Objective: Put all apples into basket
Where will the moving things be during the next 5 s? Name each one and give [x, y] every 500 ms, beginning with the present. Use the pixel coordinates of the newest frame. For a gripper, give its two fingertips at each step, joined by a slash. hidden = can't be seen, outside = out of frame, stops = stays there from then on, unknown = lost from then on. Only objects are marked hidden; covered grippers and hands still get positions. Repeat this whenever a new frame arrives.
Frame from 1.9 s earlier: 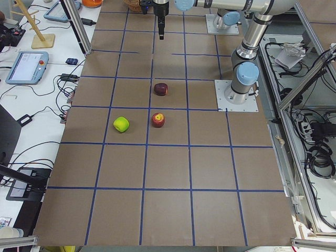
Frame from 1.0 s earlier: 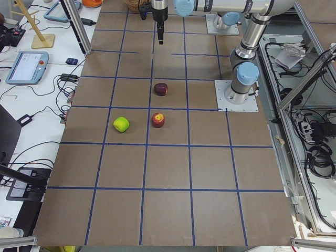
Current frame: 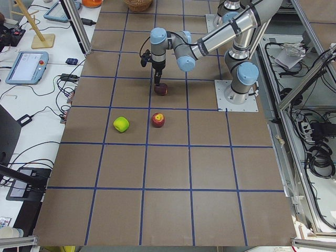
dark red apple: [161, 89] [160, 88] [159, 85] [152, 63] [152, 55] [153, 53] [154, 51] stops
robot's left gripper: [158, 86]/[160, 76] [161, 93]/[164, 83] [159, 91]/[160, 83] [151, 69]/[151, 61] [154, 54]/[154, 46] [155, 54]/[154, 44] [147, 52]/[144, 41] [141, 75]/[141, 64] [145, 105]/[149, 93] [151, 122]/[156, 110] [155, 125]/[160, 113]
robot's right gripper: outside outside outside outside outside outside outside [154, 9]/[153, 2] [154, 35]/[152, 28] [152, 49]/[151, 42] [153, 55]/[153, 48]

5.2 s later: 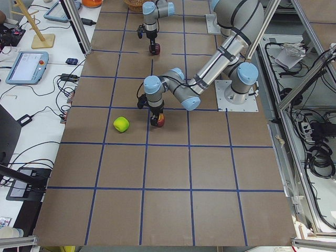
red and yellow apple: [158, 120] [154, 105] [150, 90] [150, 74] [153, 57] hidden hidden hidden hidden [153, 51] [149, 36]
robot's left gripper: [156, 125]/[161, 113] [155, 123]/[159, 114] [148, 102]/[150, 93] [151, 72]/[149, 63] [156, 56]/[153, 47] [153, 52]/[149, 42] [142, 55]/[138, 44] [131, 80]/[132, 68] [123, 112]/[127, 99] [118, 123]/[128, 112] [118, 125]/[130, 117]
robot's right gripper: [153, 54]/[153, 48] [139, 21]/[139, 16] outside outside outside outside outside [137, 25]/[137, 19] [147, 47]/[148, 39] [152, 53]/[153, 45] [154, 54]/[154, 47]

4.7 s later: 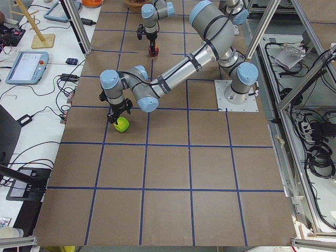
red and yellow apple: [153, 50] [146, 29] [139, 7] hidden hidden [139, 1] stops
green apple: [121, 124] [121, 124] [121, 124] [121, 125] [125, 113] [131, 95] [140, 78] [150, 61] [156, 50] stops
robot's left gripper: [117, 124]/[129, 114] [118, 126]/[131, 118] [116, 128]/[129, 121] [113, 129]/[126, 121] [118, 125]/[127, 118] [130, 99]/[133, 90] [146, 71]/[145, 62] [154, 52]/[153, 44] [155, 50]/[153, 41] [155, 46]/[153, 36] [162, 43]/[162, 32]
robot's right gripper: [154, 54]/[154, 45] [152, 51]/[152, 45] [138, 15]/[139, 9] outside outside outside outside outside [136, 4]/outside [142, 15]/[140, 9] [151, 31]/[149, 25]

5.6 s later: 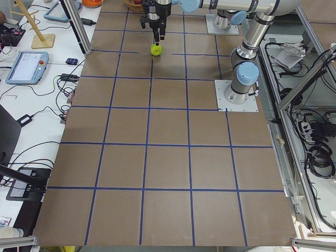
green apple: [156, 50] [156, 50] [154, 46] [151, 37] hidden hidden hidden hidden hidden hidden hidden
robot's right gripper: [157, 46]/[155, 39] [156, 52]/[155, 46] [153, 54]/[153, 49] [143, 31]/[144, 27] outside outside outside outside outside outside outside

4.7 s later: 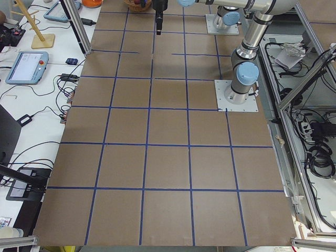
robot's right gripper: [158, 0]/outside outside outside stops

